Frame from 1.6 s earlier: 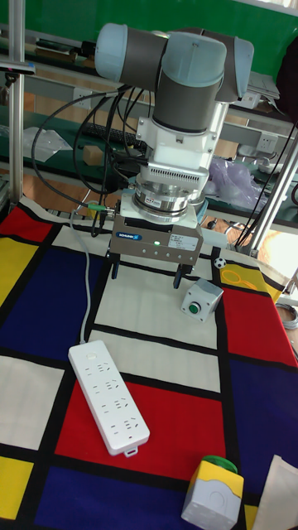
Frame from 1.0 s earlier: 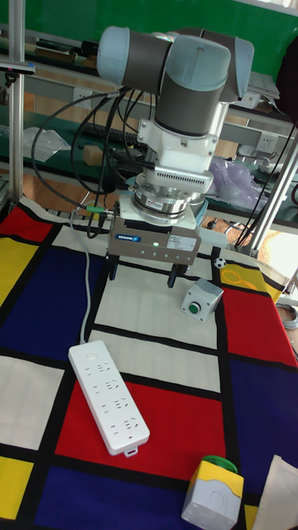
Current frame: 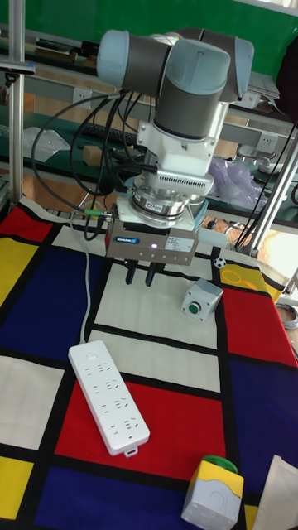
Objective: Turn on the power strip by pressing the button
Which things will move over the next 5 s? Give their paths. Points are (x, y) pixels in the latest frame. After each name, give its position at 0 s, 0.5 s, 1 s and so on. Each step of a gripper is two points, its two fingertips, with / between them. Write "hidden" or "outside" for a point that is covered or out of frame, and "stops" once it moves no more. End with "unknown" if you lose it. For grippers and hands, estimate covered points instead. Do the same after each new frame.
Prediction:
robot gripper: (129, 284)/(148, 286) (130, 285)/(143, 287) (131, 287)/(138, 288) (134, 290)/(141, 290) (135, 289)/(141, 289) (140, 285)/(146, 285) (149, 282)/(156, 281) (144, 285)/(156, 282) (139, 288)/(156, 283) (135, 292)/(156, 283) (105, 313)/(132, 295)

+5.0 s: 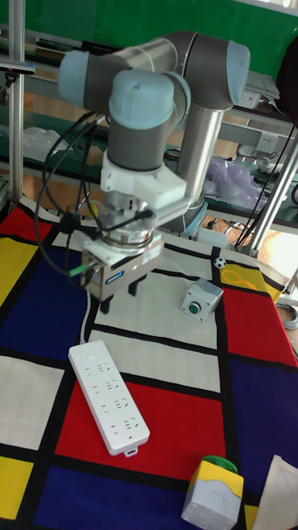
robot gripper: (105, 313)/(132, 295) (94, 339)/(119, 319) (91, 354)/(113, 331) (100, 352)/(117, 326) (93, 353)/(109, 327) (84, 356)/(100, 328) (78, 358)/(92, 329) (82, 358)/(93, 330) (86, 358)/(94, 330) (86, 362)/(95, 333) (86, 366)/(95, 338)

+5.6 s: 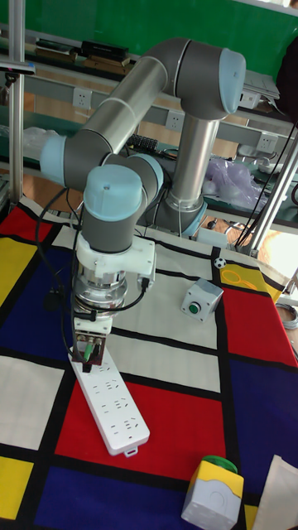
robot gripper: (86, 372)/(95, 343) (90, 373)/(97, 344) (93, 374)/(99, 345) (93, 368)/(98, 339) (92, 361)/(97, 334) (93, 357)/(96, 329) (94, 354)/(95, 327) (94, 353)/(93, 326) (94, 353)/(89, 327) (93, 354)/(85, 328) (93, 354)/(85, 328)

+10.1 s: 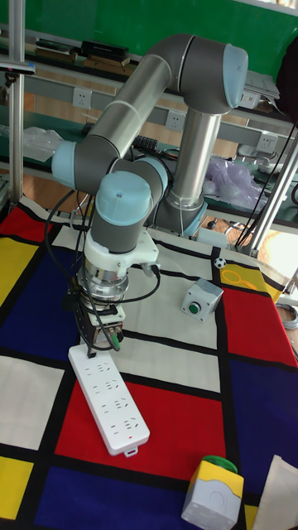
robot gripper: (91, 357)/(84, 331) (91, 357)/(84, 331) (91, 358)/(84, 332) (91, 358)/(84, 332) (91, 358)/(84, 332) (92, 358)/(84, 332) (92, 358)/(84, 331) (92, 356)/(84, 330) (92, 354)/(84, 328) (95, 351)/(88, 325) (98, 349)/(95, 324)

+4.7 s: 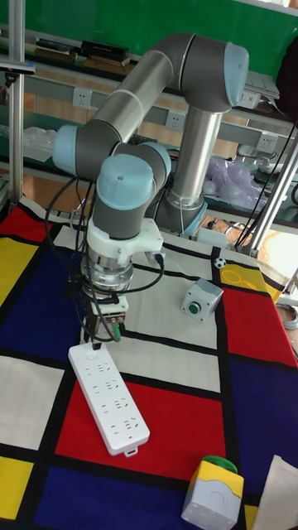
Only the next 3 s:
robot gripper: (96, 349)/(90, 323) (99, 349)/(99, 325) (103, 348)/(111, 329) (106, 347)/(122, 332) (101, 348)/(116, 345) (101, 352)/(113, 350) (102, 355)/(110, 355)

